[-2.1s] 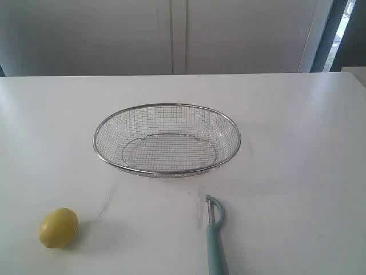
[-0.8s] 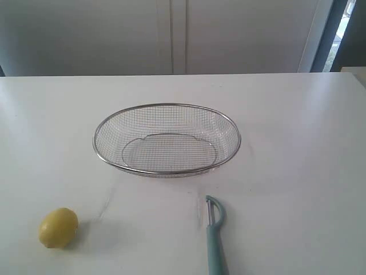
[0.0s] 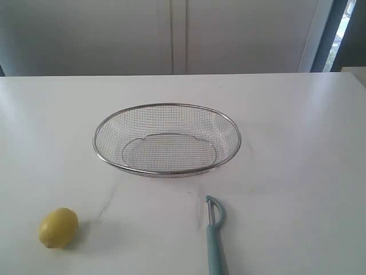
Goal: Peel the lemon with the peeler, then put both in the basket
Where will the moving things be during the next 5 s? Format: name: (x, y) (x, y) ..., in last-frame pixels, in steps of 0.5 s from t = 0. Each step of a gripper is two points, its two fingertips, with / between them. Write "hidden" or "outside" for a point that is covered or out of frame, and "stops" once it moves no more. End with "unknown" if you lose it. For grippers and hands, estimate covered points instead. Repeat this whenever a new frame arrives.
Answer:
robot's right gripper: outside outside outside outside outside (337, 189)/(337, 189) (296, 203)/(296, 203) (249, 209)/(249, 209) (214, 230)/(215, 230) (208, 249)/(224, 250) (203, 256)/(227, 257)

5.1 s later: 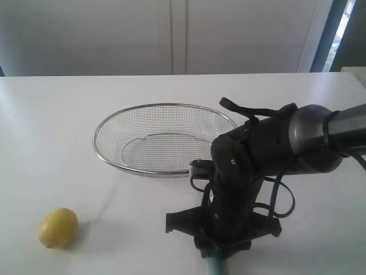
teal peeler: (216, 238) (216, 238) (217, 235) (219, 220) (243, 202) (272, 184) (282, 182) stops
robot's right gripper: (202, 255)/(225, 256) (204, 254)/(220, 255) (206, 250)/(222, 250) (205, 229)/(222, 230) (220, 214)/(237, 213) (262, 193)/(279, 194) (275, 192)/(292, 193) stops

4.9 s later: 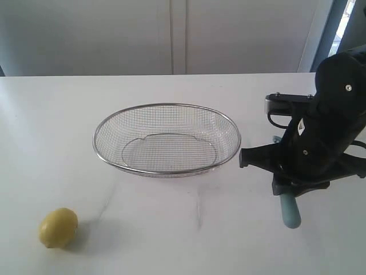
yellow lemon: (58, 228) (58, 228) (58, 228) (58, 228) (58, 228) (57, 227) (55, 226) (54, 225) (58, 211) (75, 160) (94, 124)
teal peeler: (284, 182) (284, 182) (283, 182) (283, 181) (283, 181) (281, 179) (280, 178) (280, 176) (277, 174) (269, 170) (259, 169)
robot's left gripper: outside outside outside (23, 222)/(26, 223) (29, 208)/(66, 211) (38, 216)/(74, 217) (43, 232)/(79, 231) (45, 234)/(75, 235) (45, 220)/(76, 221) (53, 169)/(80, 175) (97, 112)/(116, 126)
robot's right gripper: (274, 191)/(292, 193) (274, 191)/(291, 193) (272, 189)/(289, 190) (272, 189)/(289, 190) (273, 191)/(290, 192) (270, 186)/(287, 187) (270, 186)/(287, 188) (270, 186)/(287, 187) (269, 185)/(286, 186) (265, 181)/(282, 183) (245, 178)/(260, 179)

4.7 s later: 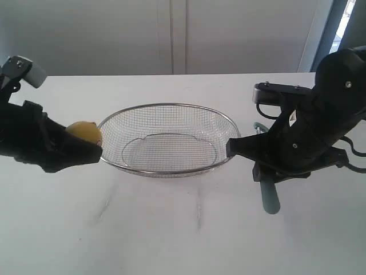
yellow lemon: (82, 140) (101, 113) (122, 97) (145, 96) (159, 96) (160, 96) (161, 95) (160, 94) (160, 94) (161, 92) (162, 91)
teal peeler: (265, 168) (254, 170) (244, 167) (234, 156) (221, 150) (201, 149) (182, 148) (187, 128) (190, 113) (196, 140) (182, 148)
robot's left gripper: (77, 147)/(99, 157) (103, 105)/(120, 120) (138, 98)/(151, 113) (164, 100)/(175, 116) (166, 101)/(177, 117) (168, 101)/(177, 117) (168, 100)/(178, 116) (168, 100)/(178, 116) (168, 99)/(178, 115) (169, 98)/(178, 114) (169, 96)/(179, 112)
robot's right gripper: (256, 178)/(272, 180) (237, 180)/(252, 180) (232, 178)/(247, 179) (226, 165)/(238, 167) (212, 158)/(223, 162) (179, 160)/(189, 165) (169, 150)/(178, 156) (172, 134)/(182, 141) (176, 121)/(187, 128) (184, 148)/(195, 154) (168, 151)/(178, 158)

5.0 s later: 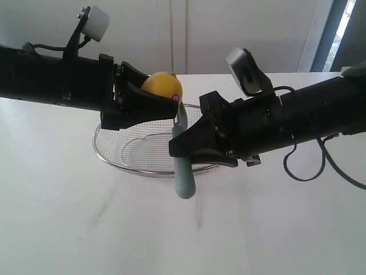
teal peeler: (182, 148) (182, 139) (185, 127) (191, 120) (195, 133) (191, 142) (190, 133) (191, 121) (193, 120) (196, 129) (193, 140)
robot's right gripper: (168, 151)/(178, 158) (169, 144)/(178, 151) (172, 128)/(182, 136) (176, 129)/(187, 136) (185, 140)/(196, 145) (178, 150)/(188, 156) (170, 148)/(180, 155) (177, 126)/(186, 134) (179, 127)/(188, 134) (184, 132)/(194, 139) (180, 149)/(190, 156)

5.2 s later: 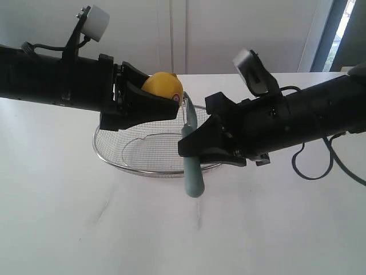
teal peeler: (191, 144) (186, 154) (188, 136) (191, 118) (194, 112) (200, 109) (211, 108) (219, 98) (219, 94) (210, 100) (198, 115)
robot's right gripper: (178, 151)/(187, 158) (174, 158)/(183, 164) (174, 148)/(183, 155) (178, 123)/(187, 130) (179, 121)/(188, 128) (184, 118)/(194, 124) (197, 118)/(208, 124) (210, 107)/(222, 111) (211, 101)/(223, 103) (206, 107)/(216, 106) (192, 123)/(202, 121)

